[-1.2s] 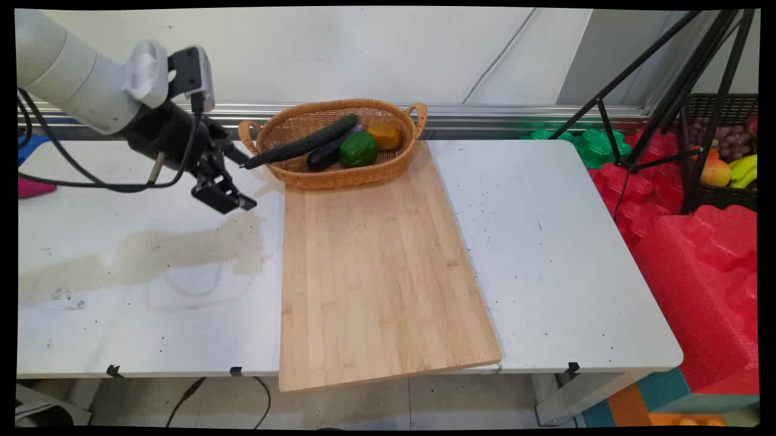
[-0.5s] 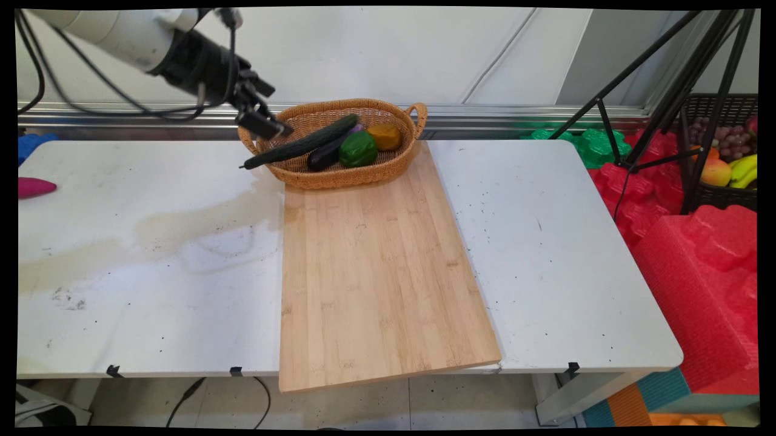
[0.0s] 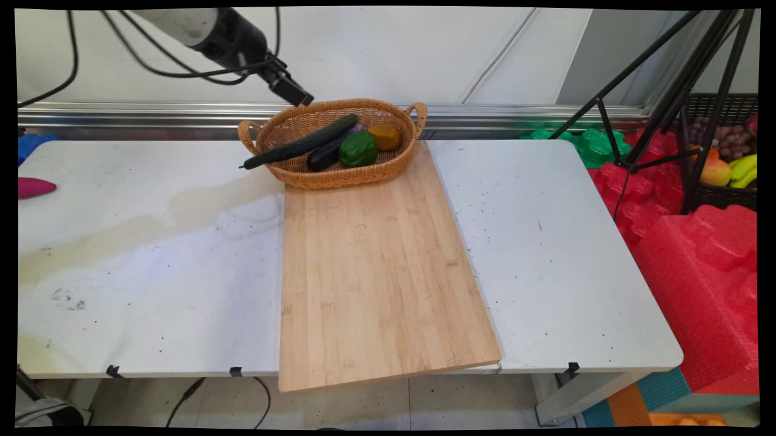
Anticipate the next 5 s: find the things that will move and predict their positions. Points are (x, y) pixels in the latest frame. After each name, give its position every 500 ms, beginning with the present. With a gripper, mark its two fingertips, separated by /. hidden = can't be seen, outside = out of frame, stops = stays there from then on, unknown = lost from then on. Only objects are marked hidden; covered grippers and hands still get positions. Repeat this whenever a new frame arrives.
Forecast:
dark green cucumber: (304, 144) (304, 144) (304, 144) (304, 144) (304, 144) (304, 142) (303, 125) (310, 111) (332, 123) (355, 153) (376, 202)
robot gripper: (309, 102)/(289, 71) (319, 106)/(303, 86) (324, 124)/(310, 106) (327, 136)/(314, 120) (327, 139)/(316, 124) (325, 138)/(316, 125) (323, 122)/(315, 110) (331, 107)/(322, 95) (355, 120)/(347, 106) (382, 150)/(373, 135) (405, 197)/(396, 183)

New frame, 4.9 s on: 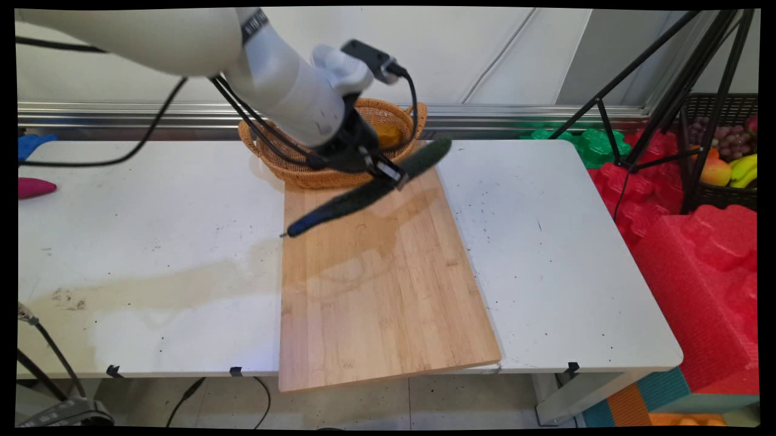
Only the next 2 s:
dark green cucumber: (372, 190) (384, 232) (386, 257) (385, 268) (382, 269)
robot gripper: (403, 185)/(393, 171) (412, 230)/(402, 214) (411, 260)/(401, 243) (410, 273)/(399, 252) (413, 282)/(393, 246)

